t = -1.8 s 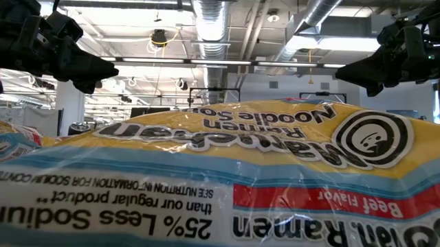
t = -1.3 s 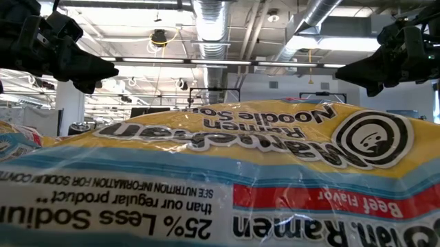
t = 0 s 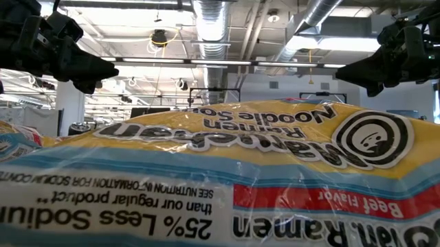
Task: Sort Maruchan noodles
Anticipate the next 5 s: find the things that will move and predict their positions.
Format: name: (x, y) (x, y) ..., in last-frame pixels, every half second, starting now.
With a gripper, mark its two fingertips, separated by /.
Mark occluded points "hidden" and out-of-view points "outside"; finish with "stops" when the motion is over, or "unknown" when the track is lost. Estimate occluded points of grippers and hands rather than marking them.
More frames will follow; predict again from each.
robot's left gripper: (117, 73)/(113, 68) (117, 73)/(113, 68) (118, 73)/(115, 69) (121, 60)/(119, 56) (121, 57)/(119, 52) (121, 56)/(119, 52) (122, 58)/(120, 54) (122, 58)/(120, 54) (122, 58)/(120, 53) (122, 62)/(120, 58) (121, 65)/(120, 61)
robot's right gripper: (337, 74)/(335, 78) (337, 74)/(335, 79) (337, 72)/(335, 77) (338, 40)/(336, 46) outside outside outside outside (286, 33)/(283, 40) (272, 70)/(268, 77) (258, 97)/(255, 102)

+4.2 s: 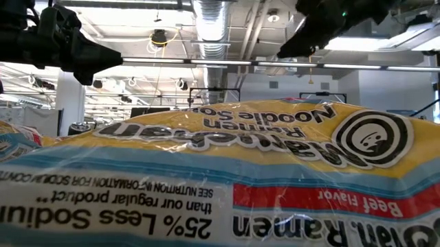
orange noodle package: hidden hidden hidden hidden hidden hidden hidden (270, 102) (282, 92) (295, 97) (299, 106)
robot's left gripper: (122, 60)/(120, 56) (121, 65)/(120, 60) (121, 68)/(119, 64) (120, 71)/(119, 66) (121, 72)/(120, 67) (121, 72)/(120, 67) (120, 74)/(119, 70) stops
robot's right gripper: (279, 50)/(276, 57) (265, 81)/(261, 87) (257, 109)/(253, 113) (258, 141)/(255, 143) (259, 144)/(258, 146) (259, 142)/(259, 142) (259, 114)/(258, 114) (269, 82)/(268, 82) (281, 75)/(281, 75) (294, 85)/(294, 85) (299, 98)/(299, 97)

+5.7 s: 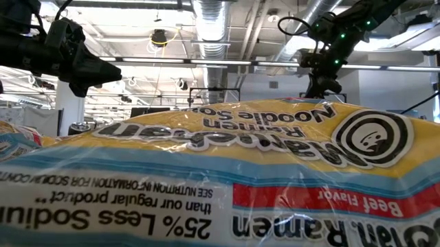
robot's right gripper: (304, 99)/(304, 99) (306, 102)/(306, 101) (306, 118)/(306, 117) (308, 115)/(307, 113) (307, 115)/(305, 111) (307, 118)/(306, 115) (308, 114)/(309, 114) (312, 111)/(316, 112) (315, 120)/(319, 120) (315, 127)/(319, 127) (318, 146)/(322, 146)

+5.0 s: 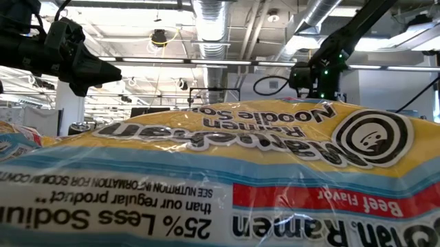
robot's left gripper: (120, 76)/(120, 72) (120, 76)/(120, 72) (120, 77)/(119, 73) (120, 77)/(119, 73) (120, 77)/(119, 73) (120, 77)/(120, 75) (121, 76)/(120, 73) (123, 60)/(121, 55) (117, 19)/(114, 8) (133, 35)/(131, 25) (140, 61)/(136, 53)
robot's right gripper: (318, 146)/(322, 146) (311, 150)/(314, 149) (308, 146)/(312, 144) (307, 139)/(311, 137) (306, 125)/(310, 123) (295, 101)/(299, 101) (287, 95)/(290, 95) (279, 89)/(282, 89) (274, 84)/(276, 84) (260, 67)/(261, 68) (259, 64)/(261, 65)

